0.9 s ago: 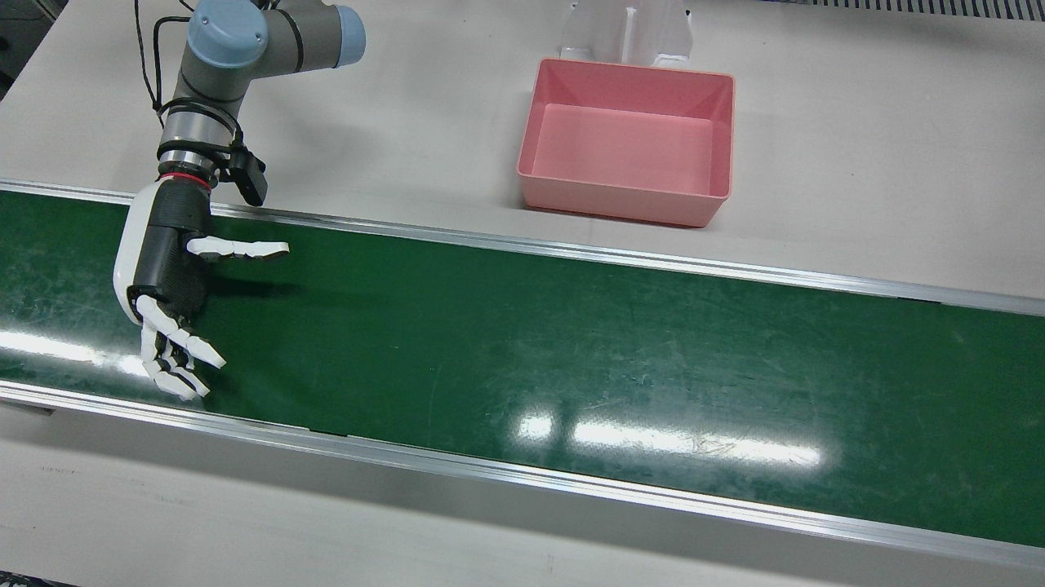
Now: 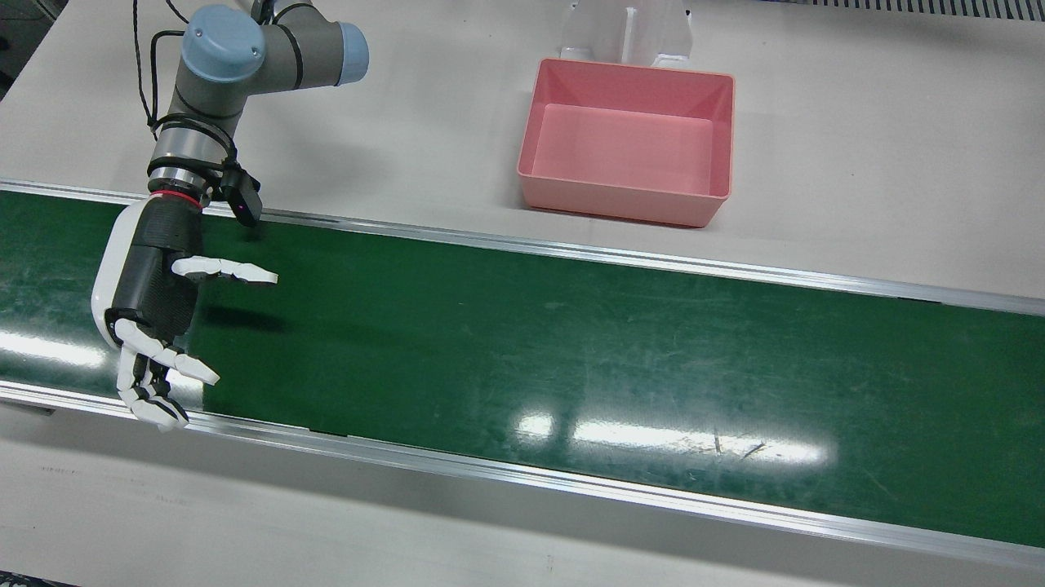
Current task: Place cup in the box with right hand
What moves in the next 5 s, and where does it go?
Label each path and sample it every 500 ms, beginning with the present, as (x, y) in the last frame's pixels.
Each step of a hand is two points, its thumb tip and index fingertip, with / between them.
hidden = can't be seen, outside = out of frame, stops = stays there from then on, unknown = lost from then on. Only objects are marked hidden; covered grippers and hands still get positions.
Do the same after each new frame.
light blue plastic cup: hidden (991, 424) (883, 408) (751, 388) (619, 368) (486, 350) (371, 335) (295, 326) (220, 317) (289, 250) (419, 158)
five-fingered robot hand: (276, 277)/(217, 380) (281, 269)/(214, 390) (286, 270)/(218, 393) (289, 274)/(223, 395) (295, 276)/(231, 394) (309, 270)/(252, 386) (311, 271)/(260, 377) (287, 289)/(242, 368) (263, 306)/(224, 360) (335, 241)/(316, 286) (446, 141)/(453, 186)

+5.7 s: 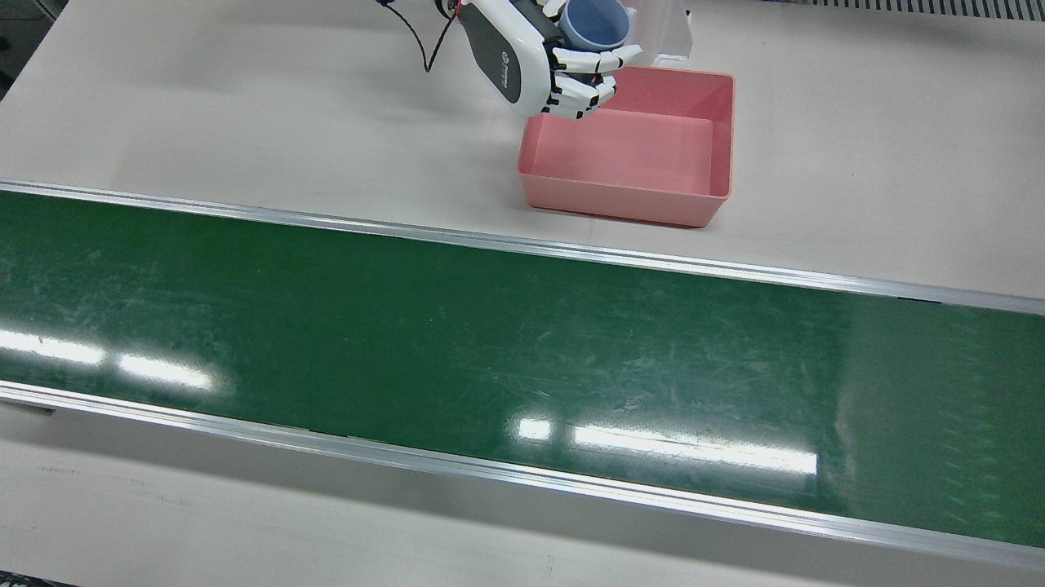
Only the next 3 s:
light blue plastic cup: (596, 33) (605, 48) (622, 79) (643, 122) (665, 164) (676, 186) (676, 186)
five-fingered robot hand: (598, 5)/(640, 49) (625, 4)/(655, 64) (561, 24)/(572, 96) (430, 58)/(419, 142) (299, 93)/(266, 188) (233, 111)/(189, 210) outside

